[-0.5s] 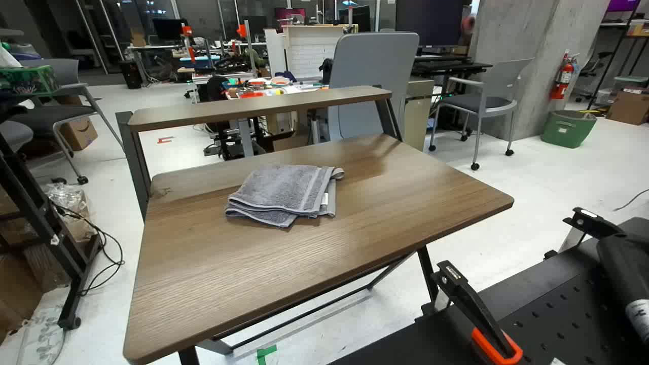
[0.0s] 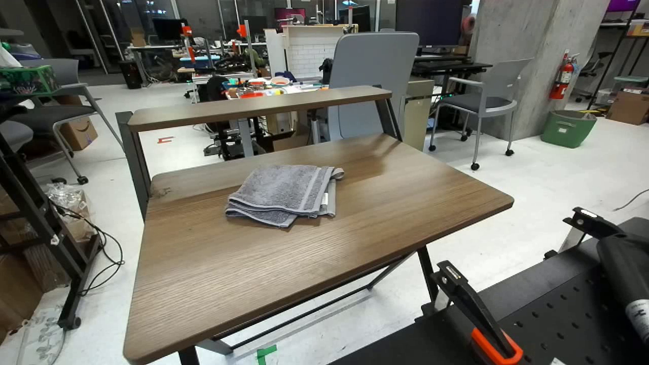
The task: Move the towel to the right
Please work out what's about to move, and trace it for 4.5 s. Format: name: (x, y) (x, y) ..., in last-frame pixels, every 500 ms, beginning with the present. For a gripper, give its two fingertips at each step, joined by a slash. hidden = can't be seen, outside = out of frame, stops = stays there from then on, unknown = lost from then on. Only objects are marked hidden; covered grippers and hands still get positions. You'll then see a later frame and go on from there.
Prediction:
gray folded towel: (284, 194) (284, 194) (284, 194) (284, 194) (284, 194) (284, 194) (284, 194) (289, 193) (318, 184) (347, 176)
gripper: outside outside outside (431, 52)/(358, 54) (342, 119)/(279, 126) (317, 154)/(264, 160) (312, 180)/(266, 185) (317, 190)/(274, 194) (339, 187)/(299, 189) (383, 178)/(347, 176)

